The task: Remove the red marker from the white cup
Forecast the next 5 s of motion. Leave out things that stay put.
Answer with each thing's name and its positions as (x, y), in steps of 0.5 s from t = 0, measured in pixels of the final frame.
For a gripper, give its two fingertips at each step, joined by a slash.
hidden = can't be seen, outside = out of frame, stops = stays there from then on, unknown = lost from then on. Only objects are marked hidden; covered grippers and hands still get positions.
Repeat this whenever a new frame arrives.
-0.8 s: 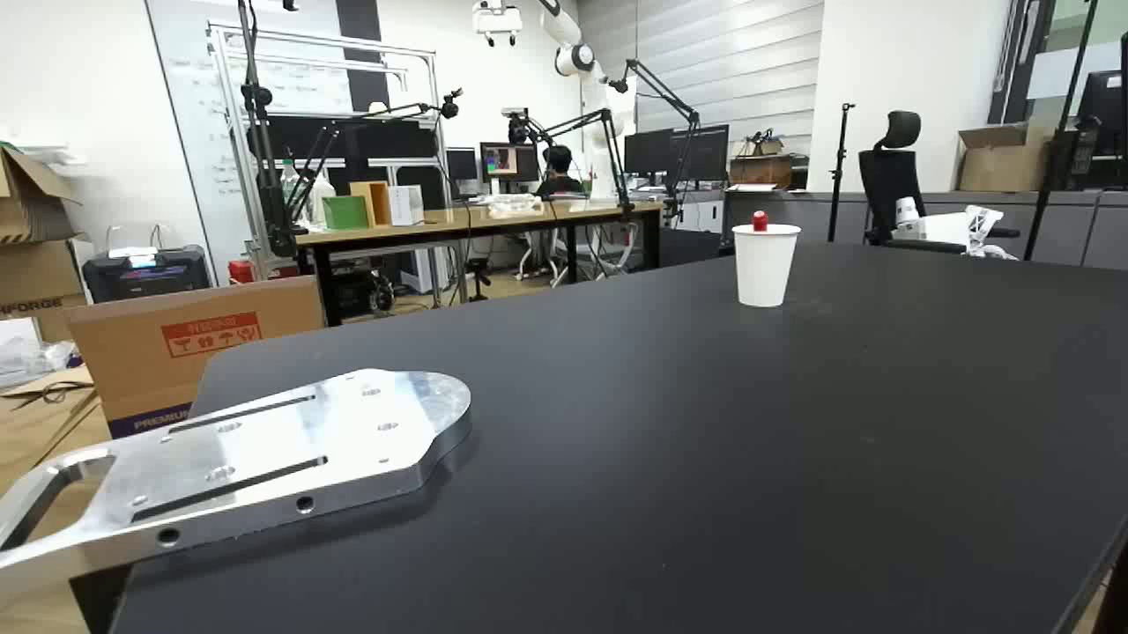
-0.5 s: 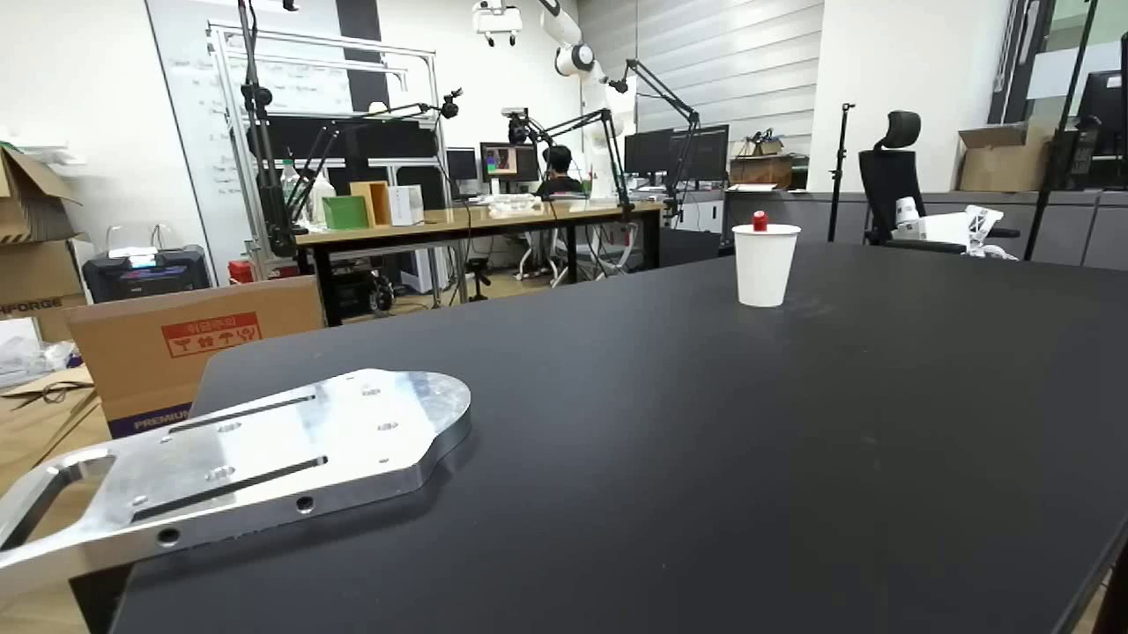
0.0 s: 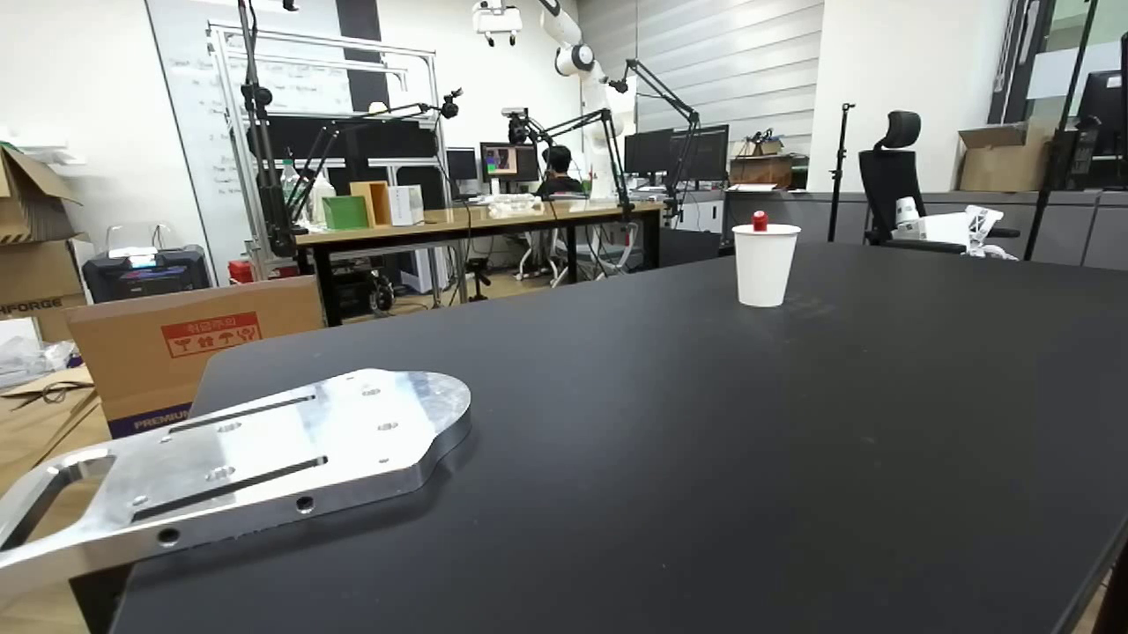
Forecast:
red marker: (761, 257) (761, 257) (761, 257) (761, 257) (761, 257) (761, 257) (761, 257) (761, 257) (760, 257) (765, 220) (773, 170)
black robot gripper: outside outside (975, 81)/(1033, 62) (881, 113)/(935, 96) (773, 151)/(822, 136) (716, 183)/(761, 168) (720, 206)/(766, 190) (731, 222)/(769, 209) (748, 225)/(766, 218) (757, 184)/(770, 179) (764, 127)/(776, 123)

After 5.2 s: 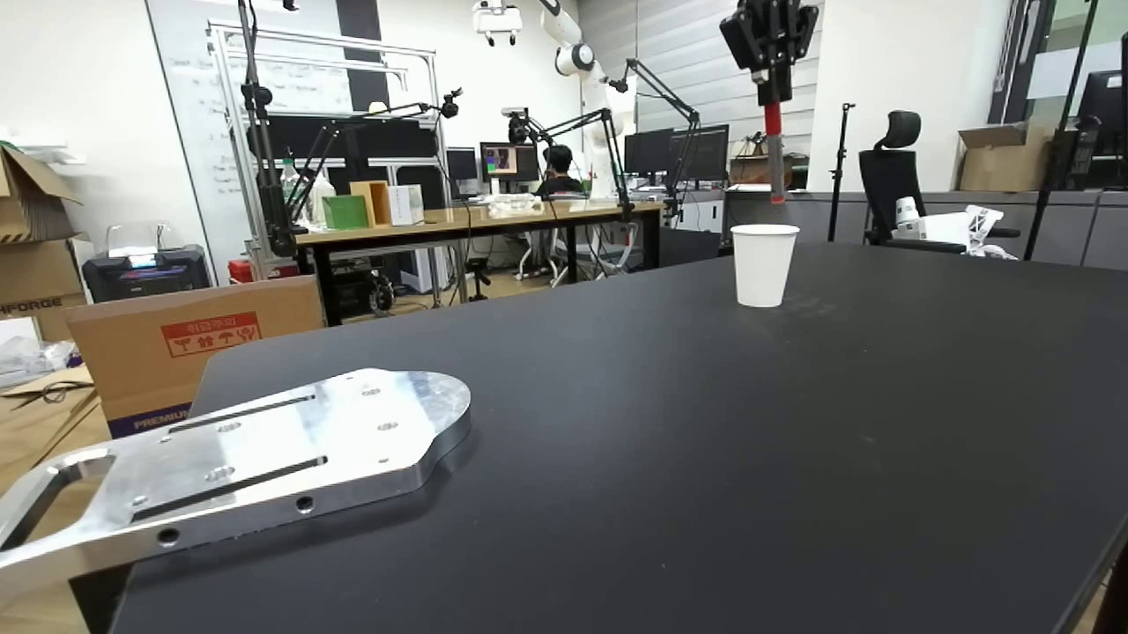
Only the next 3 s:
red marker: (775, 150) (816, 203) (856, 255) (893, 302) (922, 335) (852, 361) (816, 379)
black robot gripper: (767, 104)/(779, 100) (797, 150)/(811, 145) (828, 196)/(842, 189) (854, 238)/(869, 229) (872, 271)/(886, 262) (780, 329)/(794, 322) (736, 350)/(755, 342)

